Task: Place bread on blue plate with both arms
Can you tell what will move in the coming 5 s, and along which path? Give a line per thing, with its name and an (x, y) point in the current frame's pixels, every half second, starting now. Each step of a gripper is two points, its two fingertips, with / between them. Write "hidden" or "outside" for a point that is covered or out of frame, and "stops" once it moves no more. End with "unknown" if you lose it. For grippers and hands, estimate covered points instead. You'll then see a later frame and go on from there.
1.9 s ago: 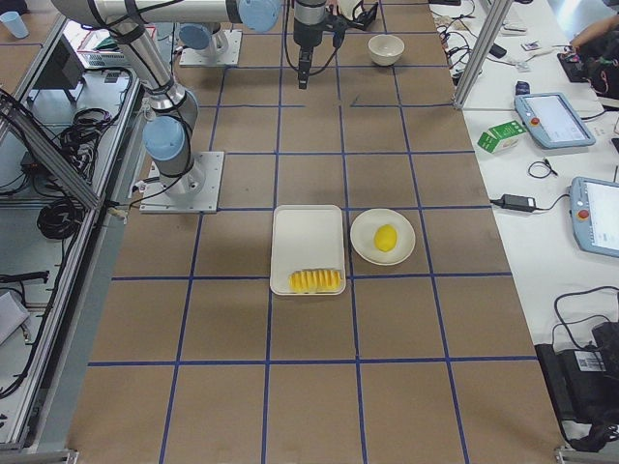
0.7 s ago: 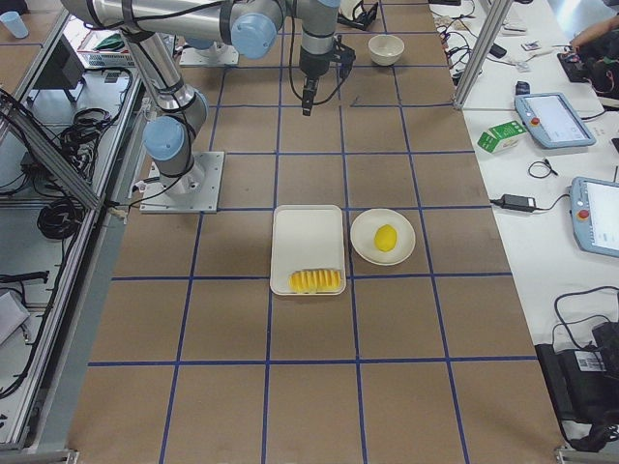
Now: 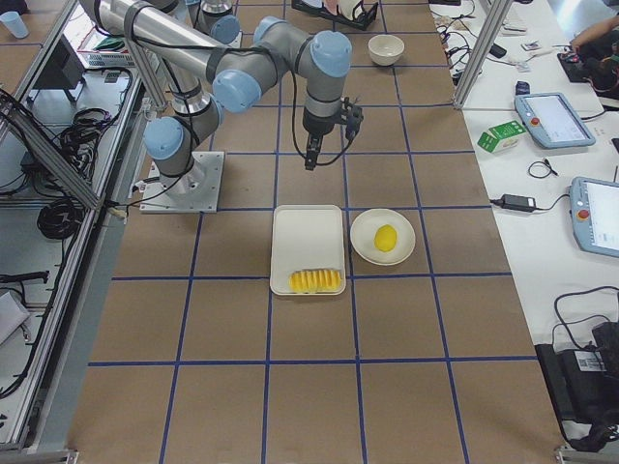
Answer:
yellow ridged bread: (315, 280) (315, 280) (315, 280) (315, 280) (315, 280) (318, 273) (325, 250) (333, 226) (334, 199) (335, 171) (335, 157)
black robot gripper: (309, 170)/(310, 162) (322, 235)/(322, 226) (329, 284)/(329, 274) (325, 297)/(325, 287) (318, 296)/(319, 284) (316, 287)/(317, 274) (323, 259)/(324, 249) (331, 232)/(331, 224) (331, 203)/(331, 196) (331, 175)/(331, 167) (330, 161)/(330, 154)

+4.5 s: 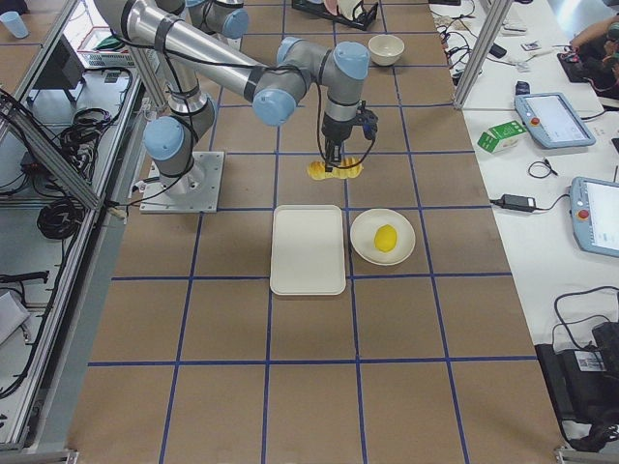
yellow ridged bread: (335, 169) (335, 157) (335, 144) (336, 131) (337, 119) (339, 109) (340, 99) (338, 96) (335, 94) (332, 95) (330, 99)
blue plate: hidden hidden hidden hidden (338, 65) (334, 85) (330, 105) stops
black robot gripper: (331, 173)/(331, 165) (330, 161)/(330, 153) (330, 148)/(330, 140) (331, 135)/(331, 127) (332, 122)/(332, 116) (334, 113)/(334, 106) (336, 103)/(336, 96) (334, 100)/(334, 93) (332, 97)/(332, 91) (330, 98)/(330, 92) (328, 102)/(328, 96)

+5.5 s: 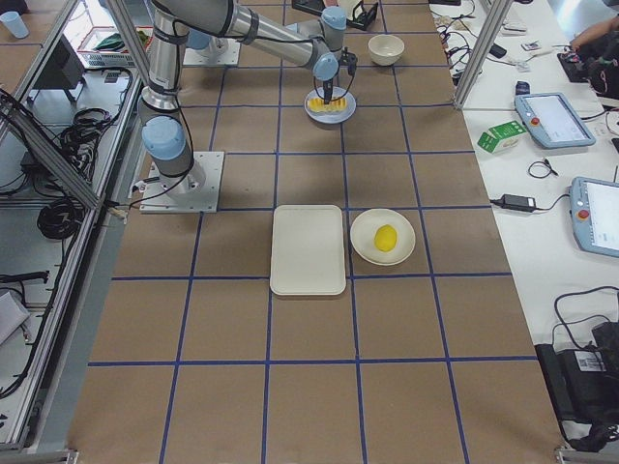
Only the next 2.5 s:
black robot gripper: (327, 106)/(327, 100) (327, 104)/(327, 98) (326, 102)/(326, 96) (321, 100)/(321, 93) (314, 95)/(314, 88) (311, 90)/(311, 83)

